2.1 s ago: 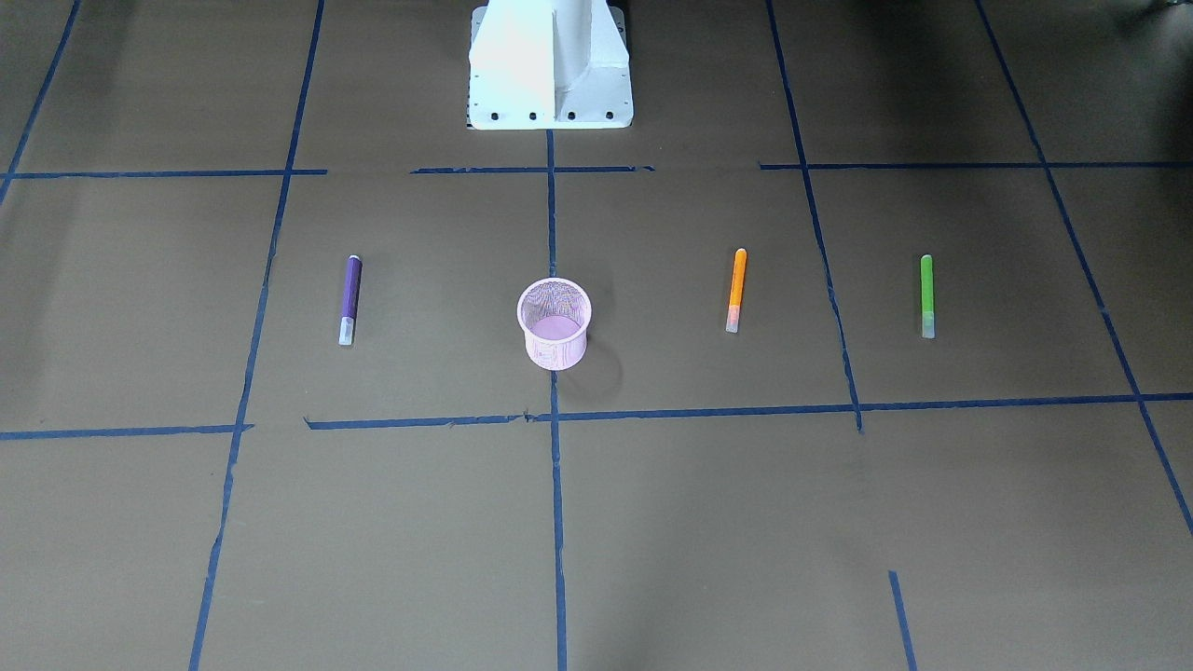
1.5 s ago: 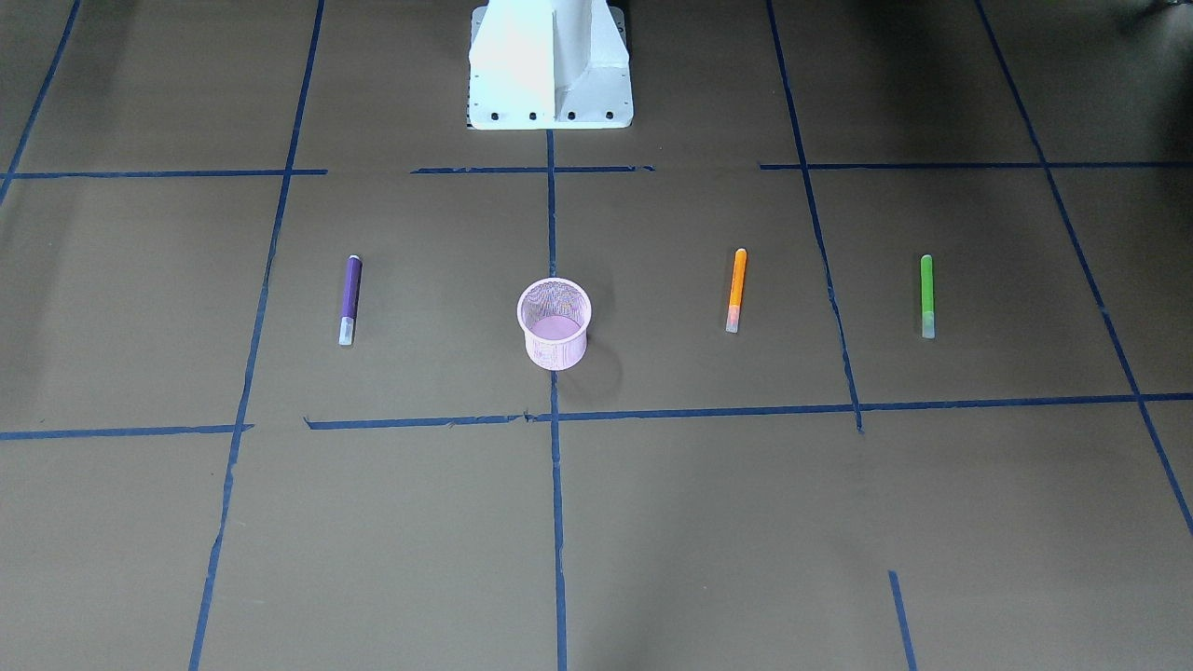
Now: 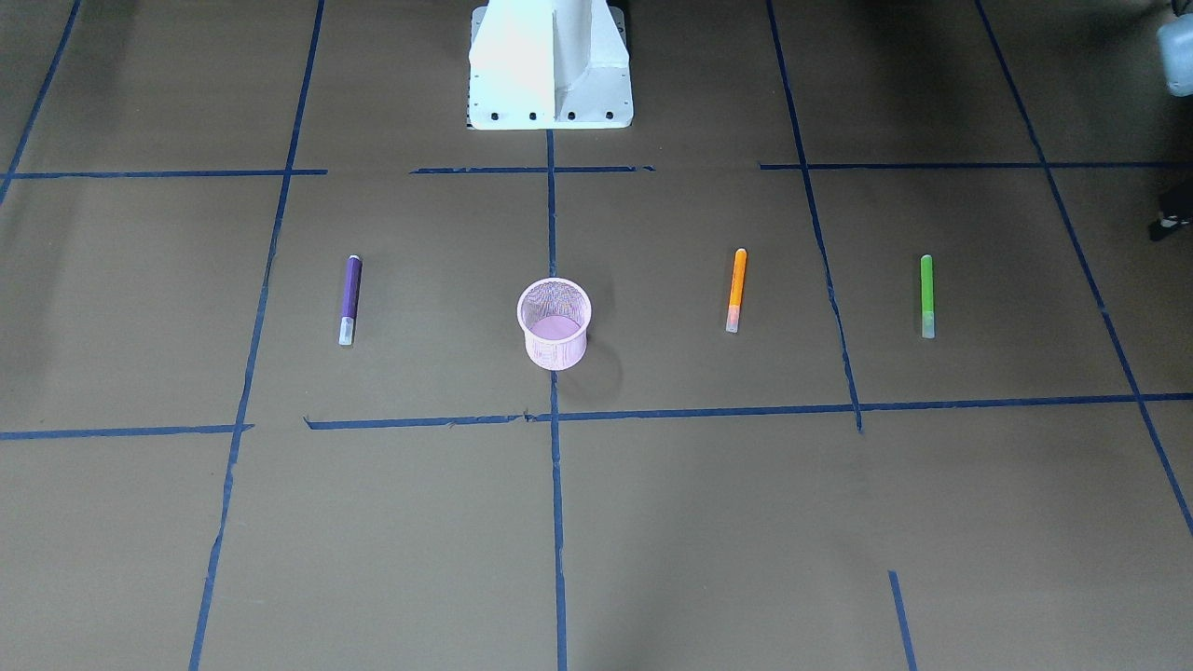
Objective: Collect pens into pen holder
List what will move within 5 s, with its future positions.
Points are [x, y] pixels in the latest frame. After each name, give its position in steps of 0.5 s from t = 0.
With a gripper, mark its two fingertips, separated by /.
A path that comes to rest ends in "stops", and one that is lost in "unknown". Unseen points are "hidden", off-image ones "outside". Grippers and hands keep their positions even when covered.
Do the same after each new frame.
robot's left gripper: [1182, 261]/[1108, 248] [1073, 284]/[1001, 266] [1021, 290]/[951, 270] [1008, 310]/[941, 290] [1003, 318]/[937, 297] [993, 316]/[928, 296] [984, 330]/[922, 310] [958, 331]/[898, 313] [954, 330]/[895, 312] [954, 328]/[895, 311] [936, 326]/[905, 317]

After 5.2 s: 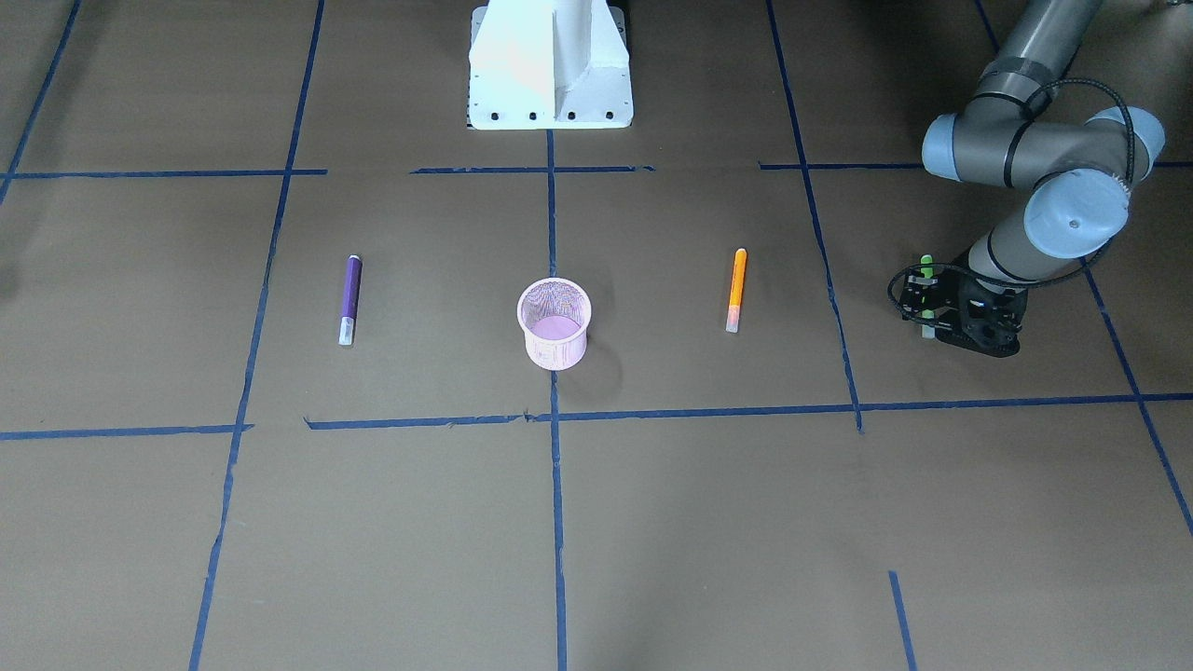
green pen: [926, 296] [927, 297] [928, 298] [900, 298] [789, 296] [677, 295] [580, 295] [569, 301] [558, 308] [549, 314] [563, 324]
robot's left gripper: [930, 325]/[909, 319] [923, 323]/[912, 320] [936, 325]/[925, 322] [914, 330]/[901, 326] [780, 331]/[766, 326] [660, 327]/[647, 319] [558, 328]/[545, 319] [530, 333]/[518, 324] [532, 337]/[521, 328] [547, 343]/[514, 319] [571, 351]/[508, 307]

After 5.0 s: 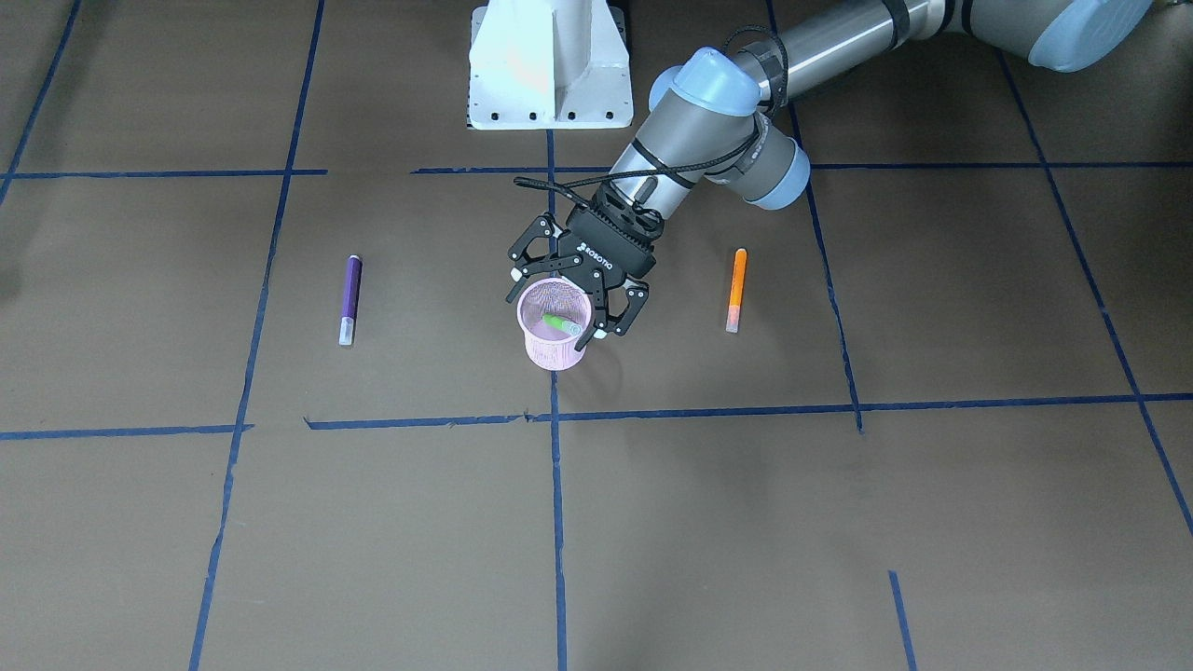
yellow pen: hidden hidden hidden hidden hidden hidden hidden [8, 378] [51, 384] [187, 361] [348, 329]
robot's left gripper: [570, 350]/[507, 306] [622, 375]/[553, 337] [693, 377]/[622, 347] [724, 370]/[653, 346] [764, 364]/[695, 347] [802, 345]/[732, 319] [799, 322]/[732, 294] [772, 315]/[711, 293] [765, 329]/[706, 310] stops
robot's right gripper: outside outside outside outside outside outside outside outside [91, 398]/[74, 404] [281, 363]/[264, 369] [423, 328]/[407, 334]

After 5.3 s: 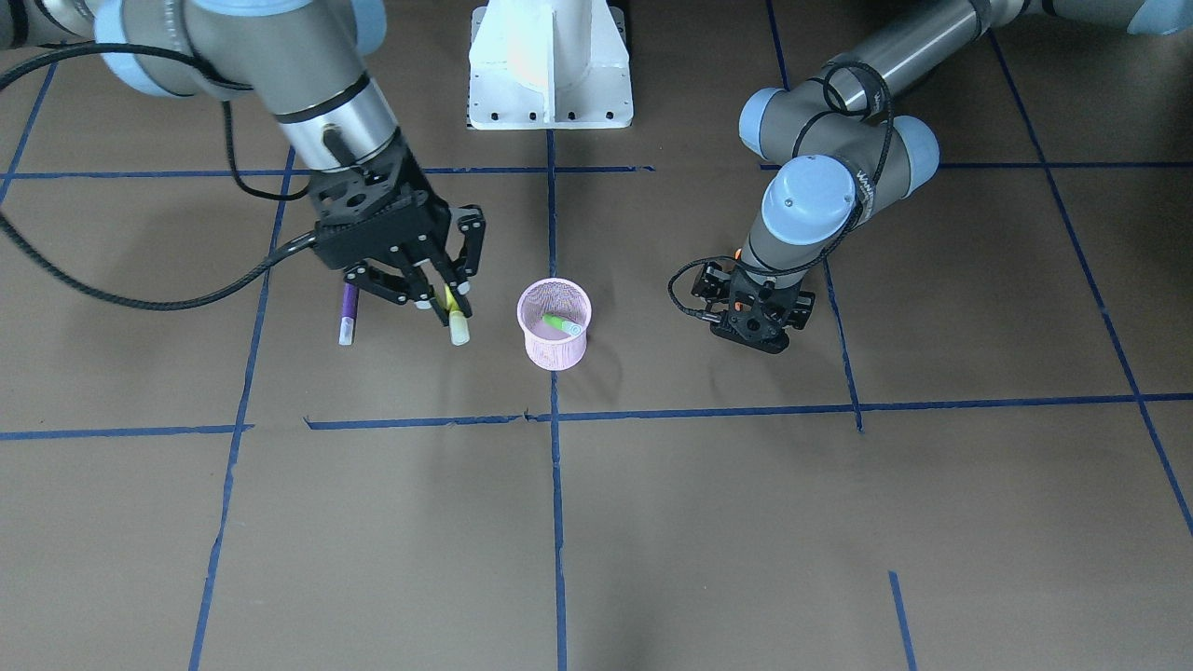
yellow pen: [453, 308] [487, 317] [522, 327] [556, 336] [549, 339] [550, 333] stops
robot's left gripper: [767, 329]/[708, 309] [767, 329]/[708, 309] [766, 329]/[707, 308] [766, 328]/[707, 308] [766, 328]/[707, 308] [767, 328]/[708, 308] [766, 328]/[707, 308] [765, 328]/[707, 309] [758, 327]/[713, 312] [739, 323]/[729, 319] [737, 321]/[726, 317]
robot's right gripper: [498, 307]/[483, 314] [554, 305]/[539, 310] [573, 343]/[558, 348] [578, 360]/[564, 365] [562, 359]/[549, 364] [566, 352]/[553, 357] [591, 330]/[537, 349] [574, 292]/[498, 316] [515, 282]/[438, 299] [459, 293]/[382, 307] [422, 296]/[346, 302]

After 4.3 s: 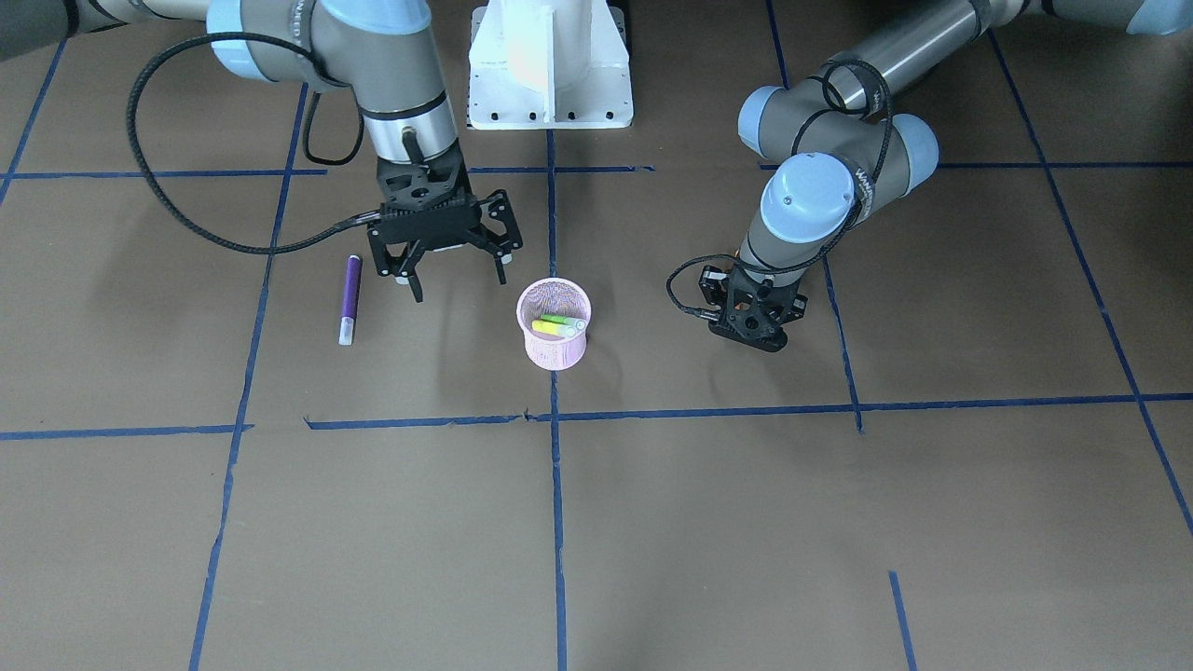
orange pen: hidden hidden hidden [736, 298] [720, 297] [700, 292] [677, 294] [651, 304] [602, 309] [550, 313] [549, 316]
robot's left gripper: [741, 324]/[728, 319] [737, 322]/[726, 318] [742, 324]/[731, 320] [741, 329]/[728, 324] [726, 330]/[712, 325] [701, 325]/[686, 320] [688, 326]/[673, 321] [664, 336]/[648, 330] [586, 350]/[570, 344] [548, 350]/[533, 344] [554, 352]/[541, 346]
robot's right gripper: [481, 288]/[404, 304] [432, 296]/[355, 306] [407, 298]/[331, 301] [377, 321]/[302, 319] [376, 344]/[306, 342] [375, 340]/[307, 336] [385, 330]/[321, 329] stops

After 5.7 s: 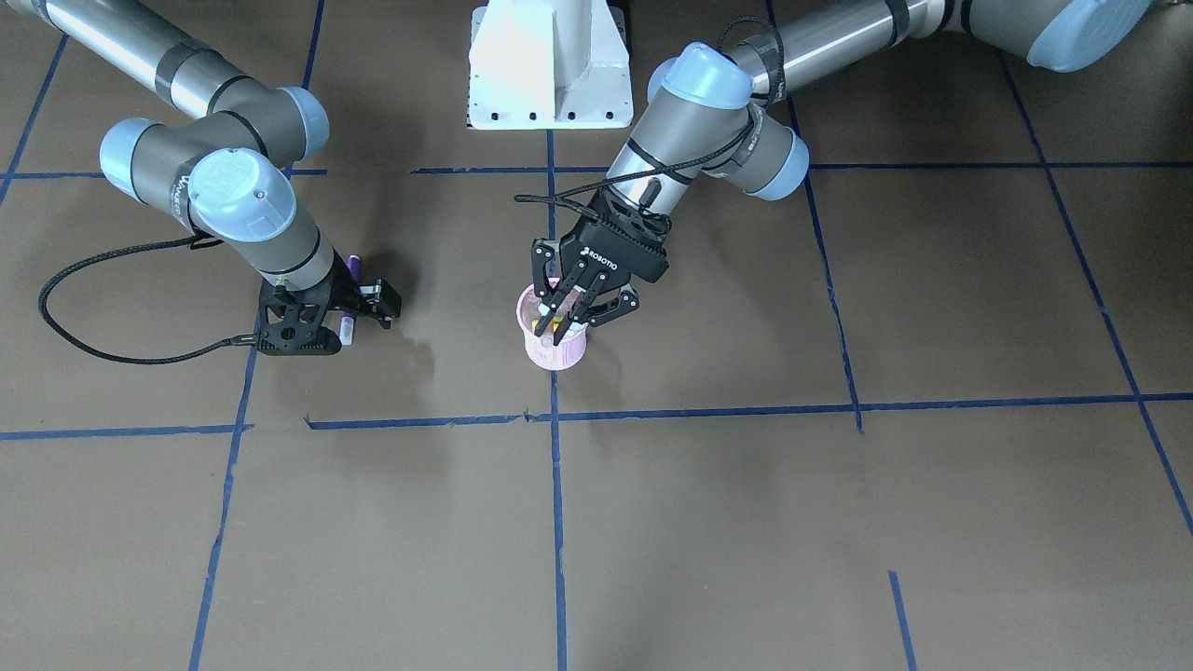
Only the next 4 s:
purple pen: [349, 300] [349, 300] [352, 300] [355, 300] [358, 300] [362, 308] [366, 317] [372, 331] [364, 353]
robot's left gripper: [547, 344]/[535, 338] [559, 347]/[519, 325] [580, 351]/[512, 316] [636, 363]/[560, 333] [756, 379]/[675, 353] [932, 380]/[853, 357] [1113, 392]/[1030, 366] outside outside
robot's right gripper: [388, 327]/[323, 327] [388, 327]/[323, 328] [384, 328]/[325, 328] [374, 331]/[340, 331] [365, 331]/[353, 331] [367, 338]/[355, 338] [371, 348]/[359, 348] [377, 364]/[364, 364] [379, 389]/[364, 392]

